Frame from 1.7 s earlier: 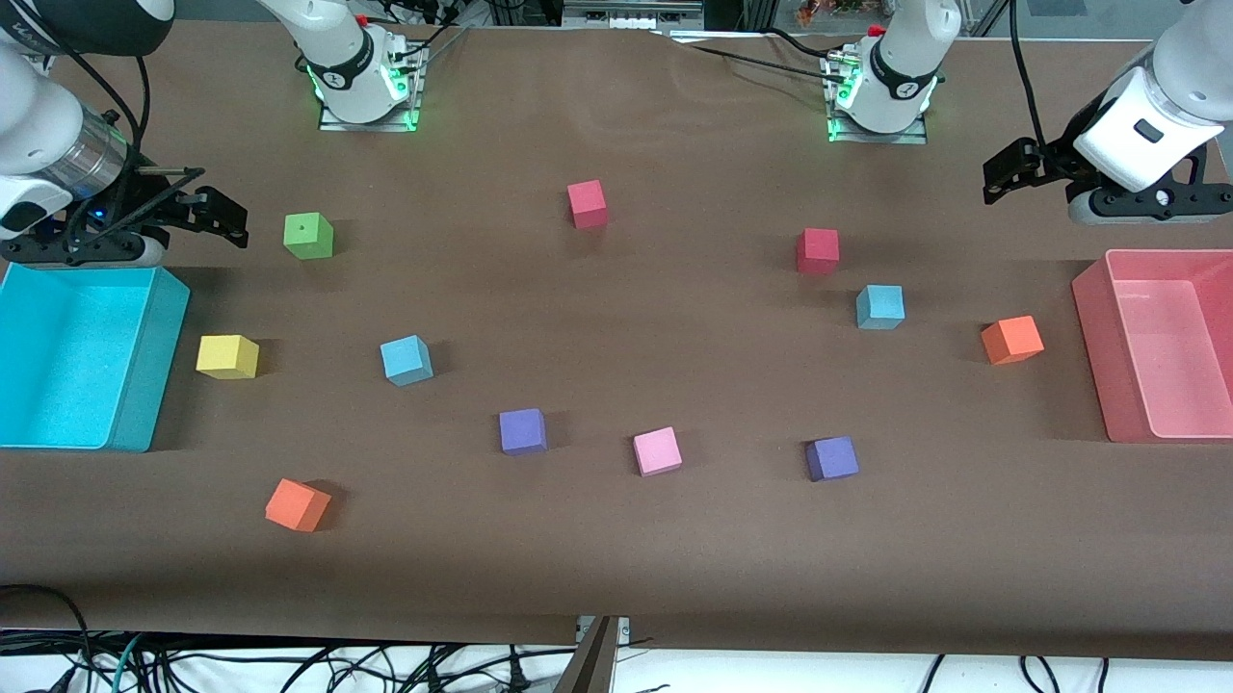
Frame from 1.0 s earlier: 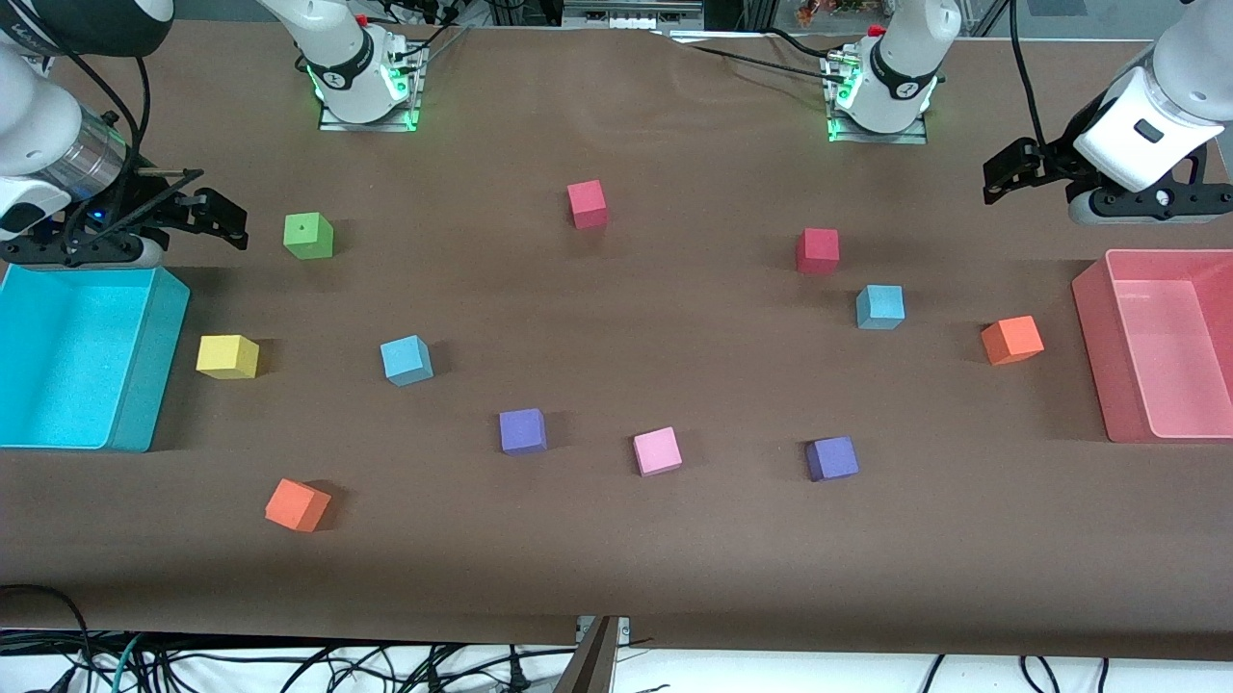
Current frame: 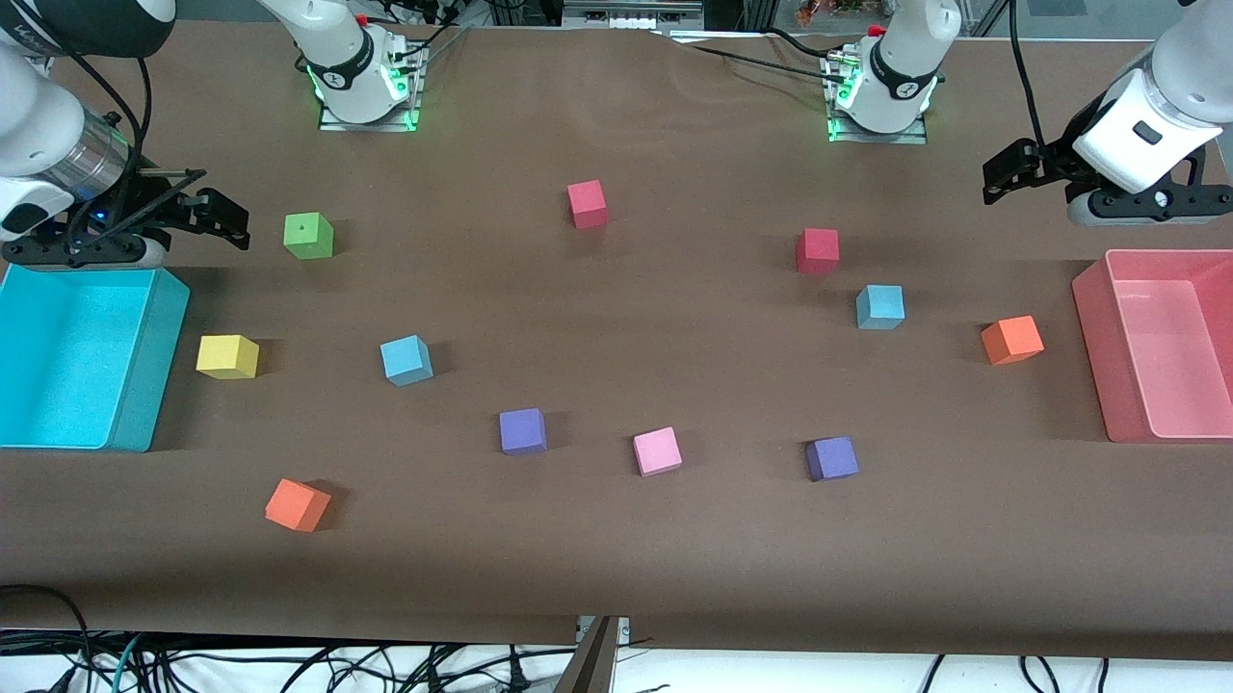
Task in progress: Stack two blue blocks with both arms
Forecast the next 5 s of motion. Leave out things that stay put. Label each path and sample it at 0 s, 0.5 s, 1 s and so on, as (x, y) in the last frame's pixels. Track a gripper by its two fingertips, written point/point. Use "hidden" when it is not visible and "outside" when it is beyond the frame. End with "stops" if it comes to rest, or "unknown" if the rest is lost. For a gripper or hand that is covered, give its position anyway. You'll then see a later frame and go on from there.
light blue block: (407, 360) (407, 360) (407, 360) (407, 360) (407, 360) (407, 360) (409, 360) (462, 349) (532, 333) (618, 335) (618, 337)
robot's left gripper: (987, 197)/(1063, 195) (987, 197)/(1062, 195) (987, 197)/(1062, 195) (987, 197)/(1062, 196) (986, 198)/(1061, 196) (986, 198)/(1061, 196) (986, 198)/(1061, 196) (986, 198)/(1061, 196) (986, 199)/(1061, 197) (980, 209)/(1053, 207) (972, 226)/(1042, 224)
robot's right gripper: (172, 245)/(244, 244) (174, 246)/(245, 245) (201, 254)/(269, 251) (311, 317)/(370, 306) (379, 359)/(429, 345) (381, 366)/(430, 348) (390, 366)/(428, 352) (390, 360)/(422, 351) (514, 326)/(548, 323) (601, 328)/(632, 326) (596, 338)/(641, 335)

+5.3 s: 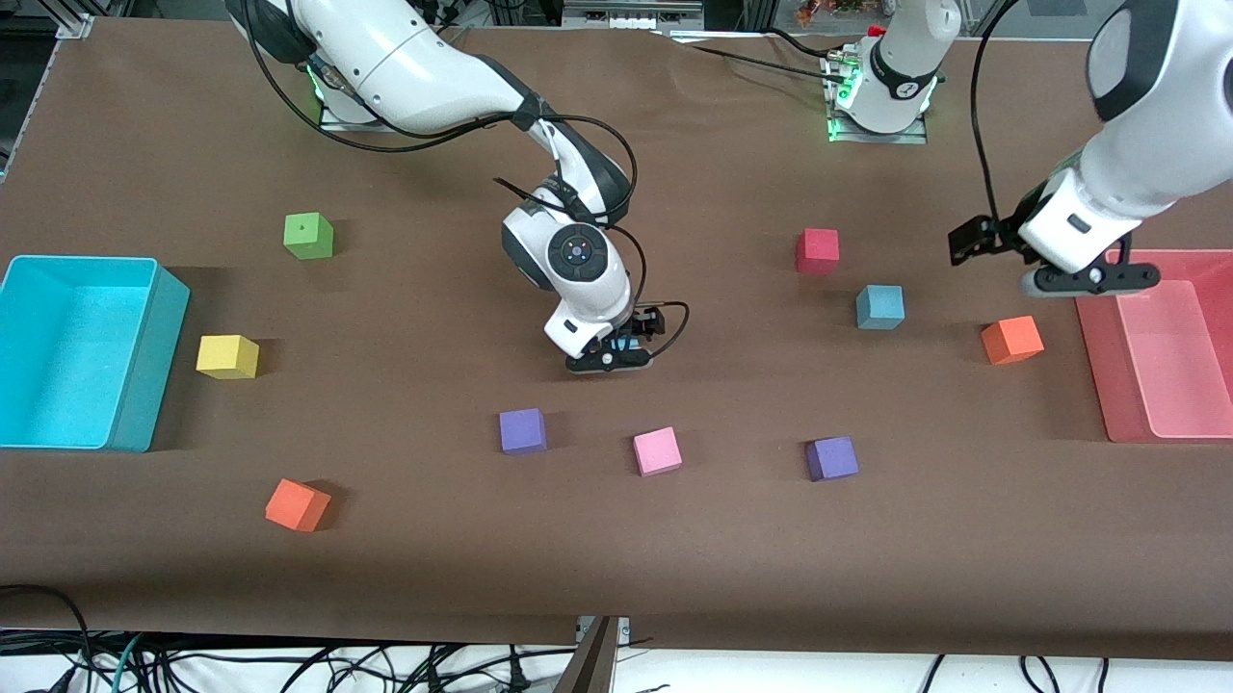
light blue block: (880, 306) (880, 306) (880, 306) (880, 306) (880, 306) (886, 308) (874, 309) (781, 310) (674, 325) hidden hidden
robot's left gripper: (953, 261)/(1020, 259) (902, 313)/(958, 311) (879, 308)/(929, 305) (871, 310)/(920, 307) (868, 310)/(913, 308) (877, 315)/(905, 314) (877, 306)/(908, 305) (759, 309)/(793, 305) (657, 322)/(688, 315) (621, 330)/(651, 323) (611, 332)/(640, 324)
robot's right gripper: (596, 341)/(646, 337) (569, 320)/(624, 307) (552, 309)/(599, 282) (554, 325)/(592, 290) (561, 340)/(590, 299) (574, 342)/(599, 300) (585, 350)/(607, 305) stops

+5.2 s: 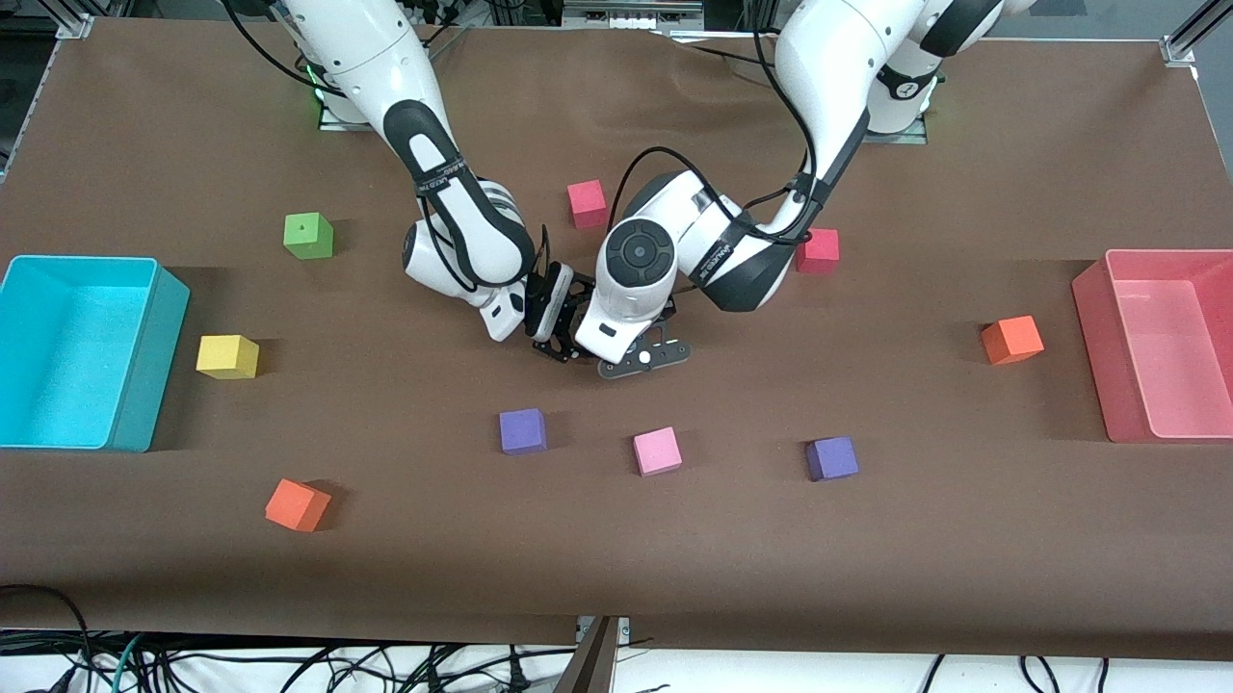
robot's left gripper: (608, 332)/(637, 324) (602, 330)/(631, 322) (601, 333)/(639, 323) (589, 337)/(642, 324) (672, 326)/(734, 309) (879, 252)/(952, 244) (1002, 239)/(1078, 236) (999, 236)/(1074, 234) (1003, 233)/(1078, 231) stops
robot's right gripper: (591, 352)/(607, 307) (591, 350)/(608, 305) (591, 350)/(608, 305) (585, 344)/(602, 299) (534, 325)/(555, 280) (503, 305)/(524, 259) (442, 268)/(465, 224) (327, 269)/(369, 231) (191, 252)/(258, 233) (109, 262)/(186, 253) (123, 264)/(196, 265)

